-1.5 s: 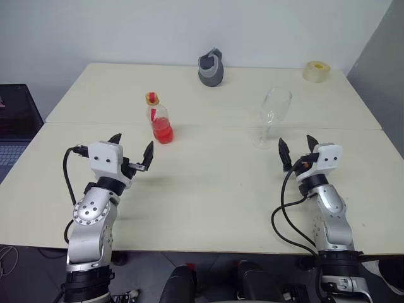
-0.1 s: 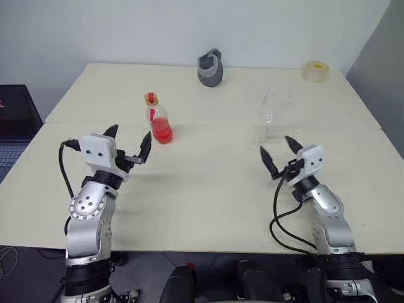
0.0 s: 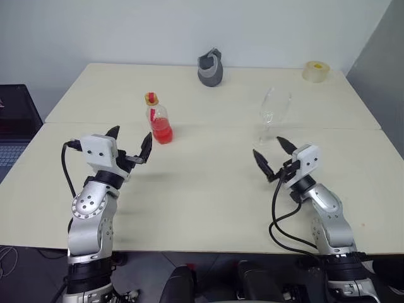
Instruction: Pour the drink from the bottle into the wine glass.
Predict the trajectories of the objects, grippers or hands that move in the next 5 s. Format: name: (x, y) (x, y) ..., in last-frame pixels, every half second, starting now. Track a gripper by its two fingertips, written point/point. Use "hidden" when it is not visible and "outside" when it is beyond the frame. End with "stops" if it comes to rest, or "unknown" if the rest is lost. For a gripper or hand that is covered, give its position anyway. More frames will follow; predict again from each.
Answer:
plastic bottle of red drink: (160, 121) (160, 121) (160, 121) (160, 121) (161, 120) (167, 119) (183, 128) (208, 155) (228, 177) (229, 180) (232, 181)
yellow bottle cap with red stripe: (152, 98) (152, 98) (152, 98) (152, 98) (154, 98) (161, 96) (180, 105) (209, 133) (232, 155) (234, 158) (238, 159)
left gripper: (119, 126)/(151, 133) (129, 125)/(160, 131) (140, 124)/(168, 129) (148, 122)/(175, 125) (151, 121)/(175, 124) (158, 119)/(177, 122) (176, 125)/(193, 131) (205, 150)/(217, 161) (229, 169)/(237, 186) (230, 171)/(238, 187) (233, 172)/(242, 187)
right gripper: (253, 149)/(276, 136) (239, 156)/(260, 138) (225, 162)/(243, 140) (214, 173)/(230, 146) (212, 181)/(226, 151) (212, 177)/(225, 149) (213, 171)/(227, 144) (216, 167)/(231, 141) (221, 160)/(233, 141) (225, 162)/(229, 150) (231, 166)/(234, 150)

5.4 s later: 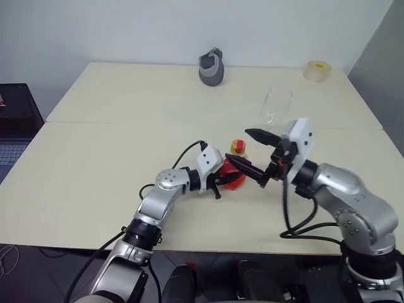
yellow bottle cap with red stripe: (238, 146) (241, 146) (241, 150) (240, 154) (242, 154) (244, 150) stops
right gripper: (225, 154)/(245, 131) (225, 149)/(247, 130) (229, 154)/(245, 134) (234, 160)/(242, 137) (230, 156)/(244, 133) (231, 146)/(255, 125) (248, 151)/(270, 130) (249, 159)/(268, 136) (253, 156)/(273, 135) (246, 156)/(264, 136) (230, 152)/(247, 135)

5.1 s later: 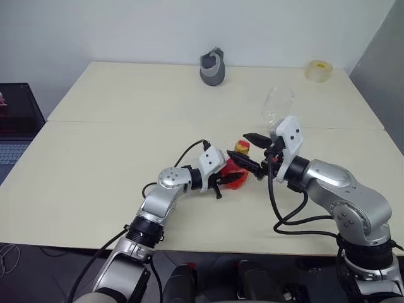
plastic bottle of red drink: (237, 169) (238, 169) (237, 169) (237, 171) (238, 171) (197, 147) (150, 129) (144, 125) (146, 126) (144, 126) (142, 127)
yellow bottle cap with red stripe: (242, 148) (244, 147) (244, 150) (298, 179) (313, 192) (307, 191) hidden hidden hidden hidden hidden
left gripper: (234, 160)/(244, 174) (235, 160)/(245, 174) (234, 160)/(244, 174) (237, 163)/(245, 178) (238, 164)/(245, 179) (190, 141)/(205, 151) (141, 128)/(159, 131) (134, 128)/(157, 131) (127, 141)/(153, 145) (164, 148)/(185, 163) (166, 149)/(185, 167)
right gripper: (227, 151)/(243, 135) (232, 147)/(241, 139) (234, 153)/(241, 143) (288, 178)/(297, 173) (295, 198)/(313, 186) (292, 187)/(309, 168) (203, 173)/(217, 148) (193, 174)/(206, 147) (202, 170)/(218, 146) (247, 150)/(273, 143) (248, 143)/(265, 138)

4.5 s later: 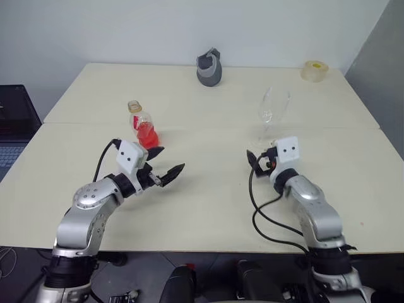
clear wine glass: (272, 116) (265, 116) (258, 116) (215, 124) (202, 134) stops
left gripper: (164, 148)/(185, 163) (166, 149)/(185, 167) (168, 150)/(186, 170) (154, 154)/(172, 175) (145, 149)/(167, 170) (143, 145)/(166, 165) (141, 142)/(165, 163) (123, 152)/(151, 165) (120, 140)/(148, 147) (131, 133)/(156, 141) (136, 127)/(158, 134)
right gripper: (247, 150)/(273, 143) (248, 143)/(265, 138) (248, 135)/(257, 132) (203, 141)/(208, 138) (196, 150)/(201, 147) (193, 157)/(206, 146) (194, 167)/(211, 150) (211, 185)/(223, 159) (208, 183)/(220, 153) (210, 181)/(225, 150) (211, 179)/(225, 149)

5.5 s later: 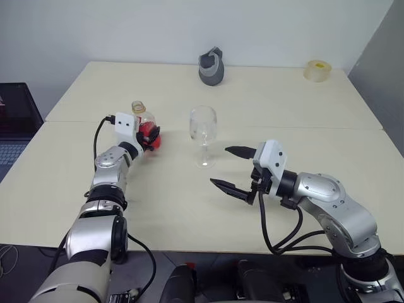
plastic bottle of red drink: (146, 126) (147, 123) (158, 101) (165, 92) (172, 91) (174, 87) (175, 82) (174, 80) stops
left gripper: (140, 123)/(159, 127) (139, 119)/(157, 124) (149, 98)/(166, 108) (165, 83)/(169, 100) (174, 79)/(172, 97) (176, 74)/(172, 92) (176, 68)/(172, 87) (175, 65)/(171, 85) stops
right gripper: (210, 179)/(225, 149) (210, 178)/(226, 148) (210, 155)/(230, 128) (203, 148)/(225, 124) (200, 144)/(223, 121) (199, 143)/(223, 120) (198, 144)/(222, 121) (201, 142)/(225, 120) (204, 140)/(229, 119) stops

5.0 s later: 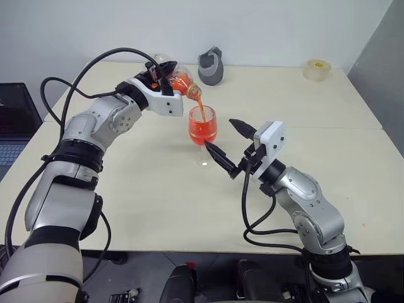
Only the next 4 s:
plastic bottle of red drink: (175, 77) (175, 80) (158, 87) (141, 95) (135, 132) (131, 130) stops
left gripper: (177, 62)/(172, 82) (177, 65)/(172, 85) (155, 78)/(161, 91) (133, 91)/(150, 97) (126, 127)/(145, 131) (121, 128)/(147, 131) (122, 133)/(150, 138) (129, 145)/(157, 152) (136, 153)/(164, 160)
right gripper: (205, 141)/(229, 119) (205, 141)/(229, 121) (203, 153)/(225, 129) (202, 164)/(220, 138) (198, 170)/(214, 144) (198, 170)/(213, 144) (203, 169)/(218, 144) (238, 156)/(259, 143) (262, 147)/(286, 143)

